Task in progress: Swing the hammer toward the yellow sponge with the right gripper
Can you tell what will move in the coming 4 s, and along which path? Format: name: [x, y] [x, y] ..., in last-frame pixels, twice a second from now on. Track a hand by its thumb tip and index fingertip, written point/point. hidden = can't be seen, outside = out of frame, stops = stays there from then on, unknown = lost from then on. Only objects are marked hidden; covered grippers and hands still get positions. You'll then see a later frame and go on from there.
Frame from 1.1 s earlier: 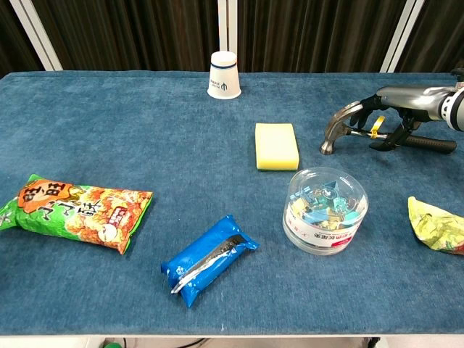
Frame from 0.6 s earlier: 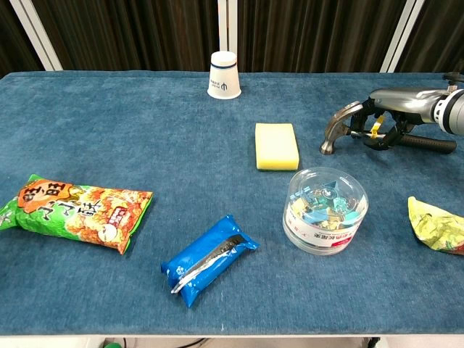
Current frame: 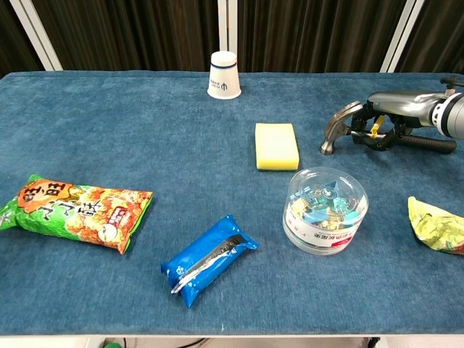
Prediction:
claw hammer with black handle: [383, 135] [383, 126] [386, 112] [371, 101] [332, 96] [320, 102] [320, 109] [342, 89] [357, 95]
five-fingered robot hand: [365, 141]/[356, 141] [367, 133]/[361, 140] [373, 121]/[365, 129] [361, 111]/[352, 119] [322, 106]/[314, 115] [310, 112]/[301, 121] [310, 117]/[302, 126] [331, 99]/[323, 106] [343, 104]/[333, 100]

